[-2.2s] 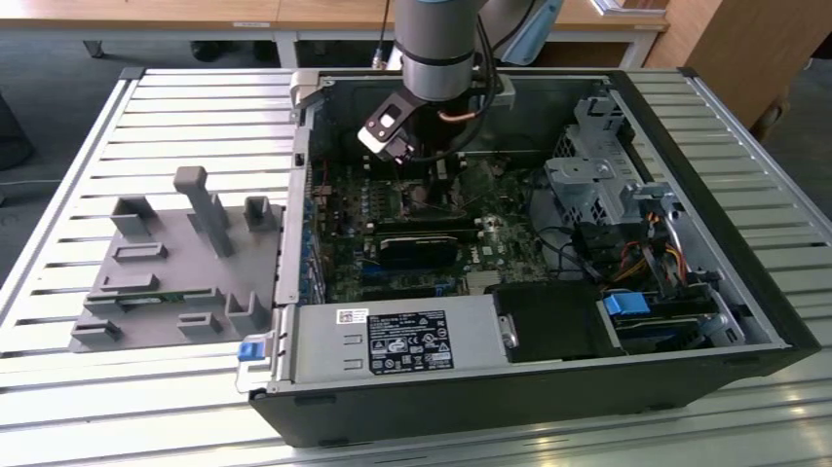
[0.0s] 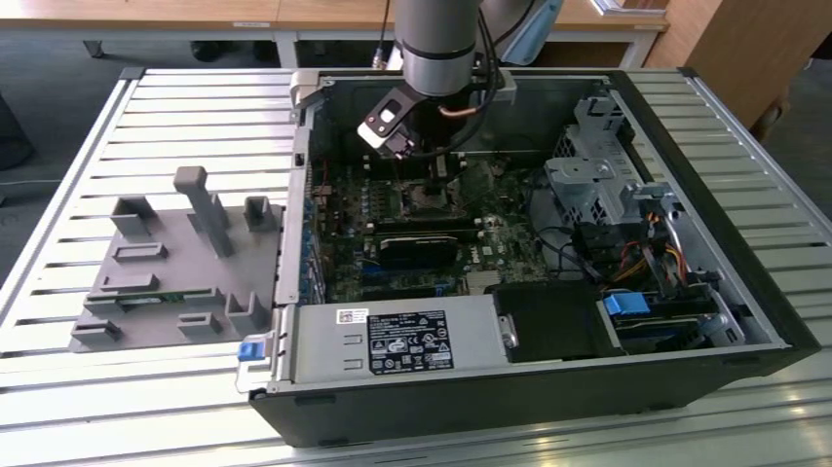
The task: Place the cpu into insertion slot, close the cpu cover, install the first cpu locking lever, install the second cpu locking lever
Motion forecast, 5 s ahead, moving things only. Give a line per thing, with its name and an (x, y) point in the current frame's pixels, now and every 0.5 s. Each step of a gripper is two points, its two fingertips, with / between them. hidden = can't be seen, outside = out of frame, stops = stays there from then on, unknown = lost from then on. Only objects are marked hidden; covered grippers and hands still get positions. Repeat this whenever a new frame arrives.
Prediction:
gripper: (432, 201)/(432, 201) (432, 201)/(432, 200) (432, 199)/(432, 199) (433, 197)/(432, 197) (433, 195)/(433, 195) (433, 194)/(433, 194) (433, 193)/(433, 193) (433, 189)/(433, 189) (434, 185)/(434, 184) (435, 177)/(435, 177) (436, 169)/(436, 168)

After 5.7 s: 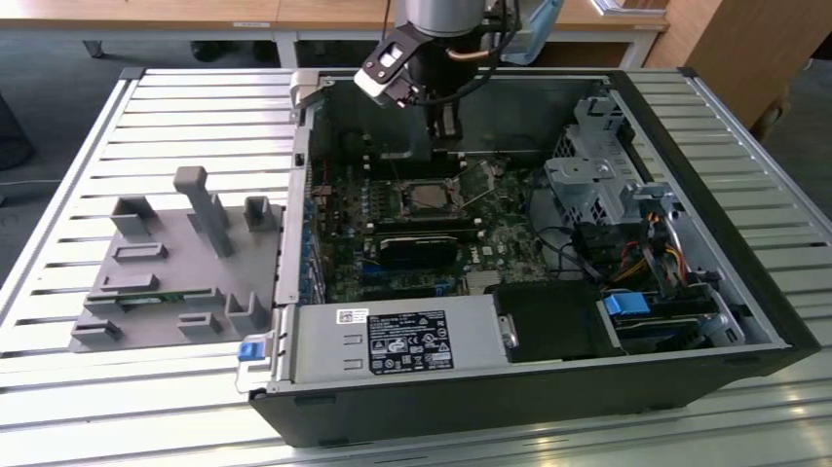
gripper: (437, 171)/(437, 171) (437, 170)/(437, 170) (439, 168)/(439, 168) (446, 172)/(446, 171) (447, 174)/(447, 174) (453, 175)/(453, 174) (456, 175)/(456, 175) (460, 175)/(460, 175) (464, 176)/(464, 175) stops

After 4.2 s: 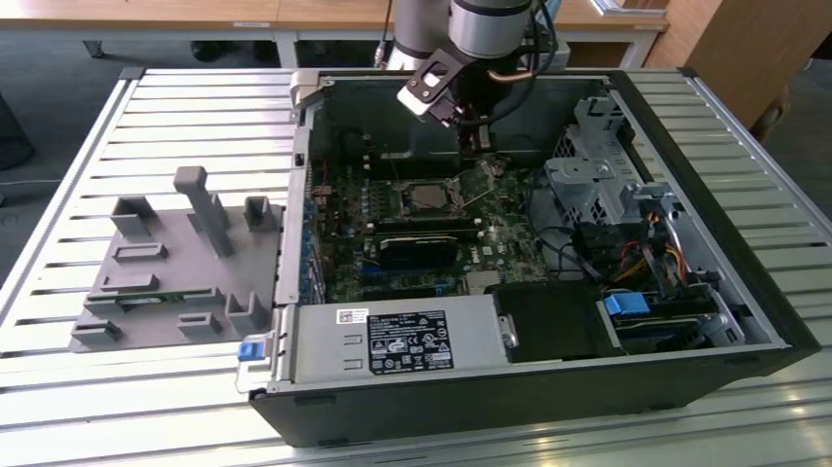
gripper: (465, 176)/(465, 175) (467, 176)/(467, 176) (470, 176)/(470, 176) (474, 176)/(474, 175) (477, 176)/(477, 176) (481, 176)/(481, 176) (484, 177)/(484, 176) (488, 177)/(488, 177) (491, 177)/(491, 176) stops

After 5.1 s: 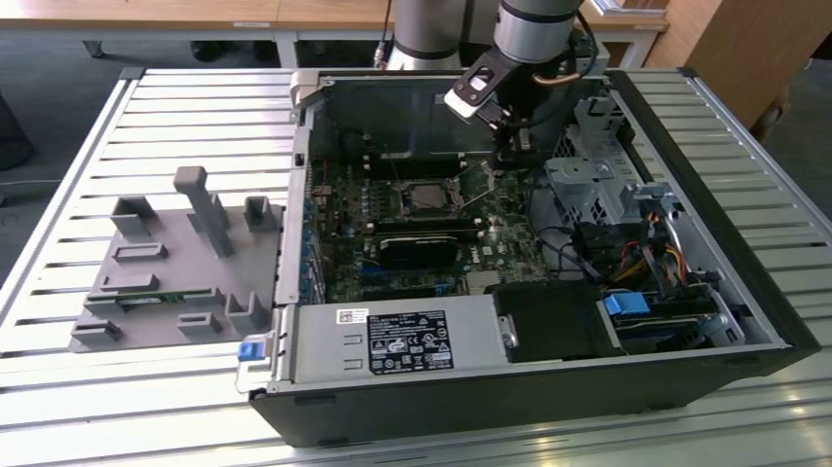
gripper: (498, 175)/(498, 175) (502, 176)/(502, 175) (504, 177)/(504, 176) (504, 178)/(504, 178) (503, 181)/(502, 181) (500, 181)/(500, 181) (495, 182)/(495, 181) (491, 182)/(491, 182) (488, 182)/(488, 182) (483, 182)/(483, 182) (478, 183)/(478, 182)

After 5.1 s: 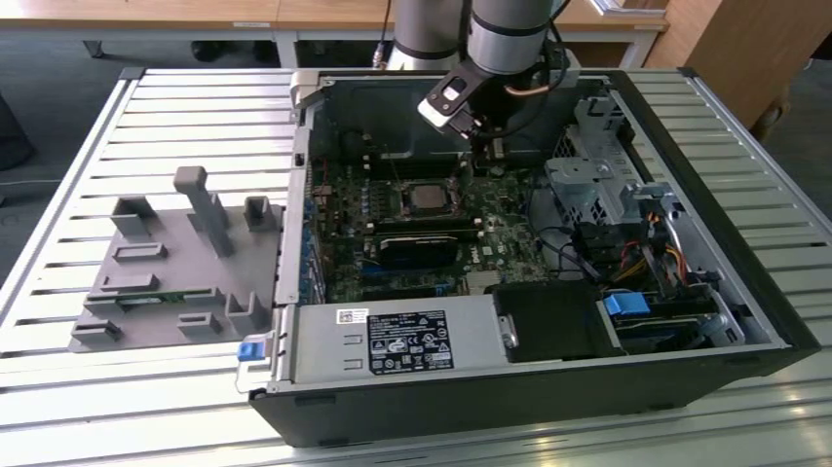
metal CPU locking lever: (464, 188) (461, 187) (458, 186) (454, 185) (452, 185) (450, 186) (448, 187) (446, 188) (443, 189) (439, 193) (437, 195)
gripper: (476, 183)/(476, 183) (471, 183)/(470, 183) (466, 184)/(466, 183) (463, 184)/(463, 184) (460, 185)/(460, 185) (456, 187)/(456, 186) (450, 188)/(450, 187) (448, 189)/(448, 188) (444, 193)/(444, 193) (435, 195)/(435, 195) (429, 196)/(429, 196)

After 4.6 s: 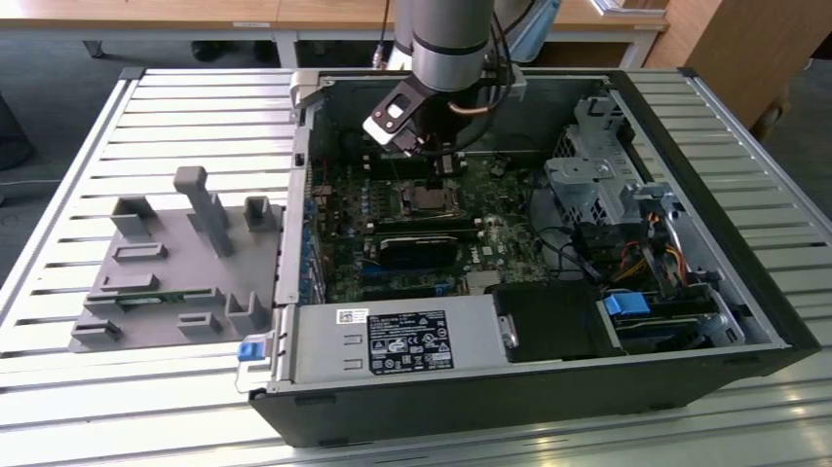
gripper: (433, 196)/(433, 195) (428, 196)/(428, 196) (425, 198)/(425, 198) (421, 200)/(421, 199) (418, 201)/(418, 201) (417, 202)/(417, 202) (417, 203)/(417, 203) (416, 204)/(416, 204) (418, 205)/(418, 204) stops

